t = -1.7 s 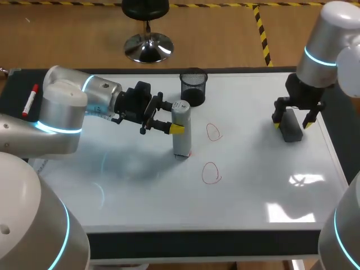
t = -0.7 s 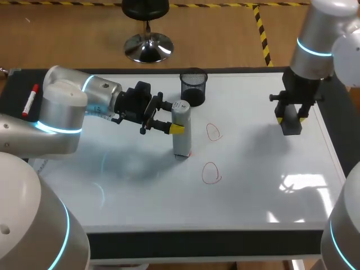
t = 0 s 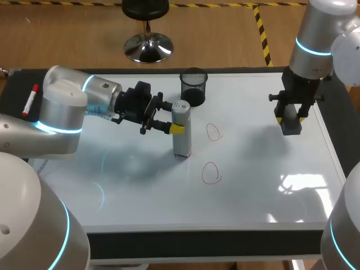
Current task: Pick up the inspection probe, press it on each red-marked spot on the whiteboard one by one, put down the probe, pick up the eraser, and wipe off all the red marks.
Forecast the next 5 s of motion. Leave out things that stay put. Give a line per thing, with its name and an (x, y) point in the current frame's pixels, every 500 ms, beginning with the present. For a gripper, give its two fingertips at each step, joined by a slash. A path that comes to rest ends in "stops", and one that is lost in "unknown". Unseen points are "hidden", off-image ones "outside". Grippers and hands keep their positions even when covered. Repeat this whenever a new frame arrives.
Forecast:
gray inspection probe: (182, 129) (182, 131) (181, 123) (179, 115) (174, 107) (163, 98) (152, 89) (138, 84) (126, 82) (117, 82) (113, 83)
robot's left gripper: (189, 115)/(185, 128) (190, 117)/(185, 129) (189, 110)/(184, 123) (188, 104)/(184, 117) (183, 92)/(179, 105) (173, 82)/(169, 95) (158, 74)/(155, 85) (144, 69)/(140, 81) (131, 67)/(127, 78) (122, 66)/(118, 78) (118, 67)/(114, 78)

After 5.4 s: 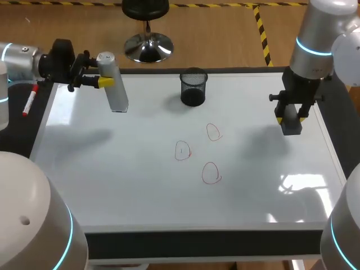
black whiteboard eraser: (290, 119) (289, 118) (274, 116) (255, 114) (232, 116) (214, 119) (199, 123) (192, 126) (187, 129) (182, 132) (170, 132)
robot's right gripper: (280, 123)/(294, 123) (279, 122)/(293, 122) (265, 122)/(280, 122) (247, 117)/(261, 118) (224, 119)/(239, 119) (206, 120)/(221, 121) (190, 126)/(205, 127) (179, 132)/(194, 134) (174, 134)/(188, 135) (173, 134)/(188, 136) (162, 135)/(177, 137)

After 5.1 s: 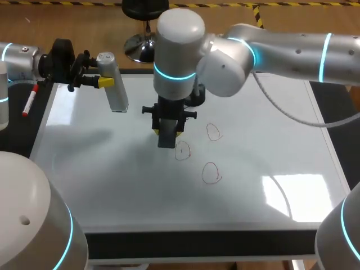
black whiteboard eraser: (168, 132) (160, 139) (156, 147) (157, 155) (161, 162) (172, 165) (182, 161) (177, 151) (170, 143) (170, 147) (173, 151)
robot's right gripper: (160, 134)/(174, 135) (152, 139)/(167, 141) (149, 146)/(163, 149) (147, 153)/(162, 155) (152, 161)/(167, 164) (162, 167)/(177, 171) (175, 163)/(189, 167) (168, 147)/(183, 149) (162, 147)/(177, 148) (162, 150)/(177, 152) (164, 155)/(179, 157)

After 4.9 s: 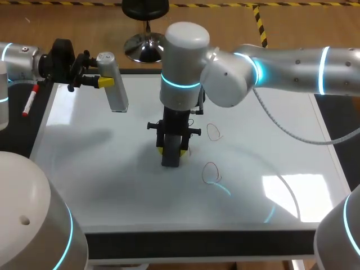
black whiteboard eraser: (172, 150) (178, 155) (185, 158) (188, 157) (184, 146) (178, 141) (177, 142) (186, 148) (190, 143) (187, 137) (183, 137)
robot's right gripper: (164, 154)/(178, 156) (169, 158)/(184, 161) (177, 162)/(191, 166) (181, 162)/(195, 166) (176, 150)/(190, 152) (166, 144)/(181, 146) (169, 147)/(183, 149) (178, 152)/(192, 155) (181, 148)/(196, 151) (178, 140)/(194, 141) (176, 140)/(192, 140)

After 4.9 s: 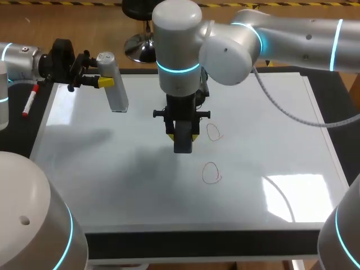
gray inspection probe: (113, 83) (113, 83) (113, 83) (113, 83) (113, 83) (113, 83) (113, 83) (113, 83) (113, 83) (110, 86) (105, 94)
black whiteboard eraser: (183, 136) (186, 140) (197, 152) (221, 170) (246, 178) (269, 177) (281, 167) stops
robot's left gripper: (118, 67)/(113, 78) (118, 67)/(114, 78) (118, 67)/(113, 78) (118, 67)/(114, 78) (118, 67)/(114, 78) (118, 67)/(113, 78) (118, 67)/(113, 78) (118, 67)/(113, 78) (118, 67)/(113, 78) (116, 69)/(112, 81) (109, 76)/(105, 88)
robot's right gripper: (176, 140)/(192, 140) (179, 144)/(195, 145) (189, 155)/(206, 157) (212, 172)/(229, 173) (237, 179)/(254, 180) (258, 178)/(275, 179) (269, 169)/(285, 171) stops

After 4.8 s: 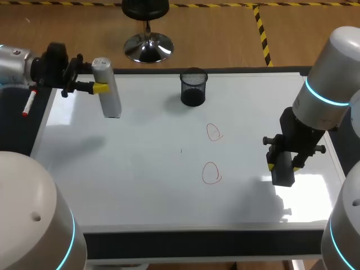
gray inspection probe: (107, 88) (101, 102) (90, 115) (98, 128) (115, 142) (138, 154) (159, 157) (180, 160) (196, 159) (205, 158) (209, 156)
robot's left gripper: (112, 72)/(109, 84) (105, 86)/(101, 99) (95, 99)/(90, 112) (102, 115)/(95, 130) (121, 126)/(115, 142) (145, 138)/(139, 153) (168, 143)/(162, 158) (189, 145)/(184, 161) (205, 143)/(201, 158) (213, 143)/(210, 158) (217, 143)/(214, 158)

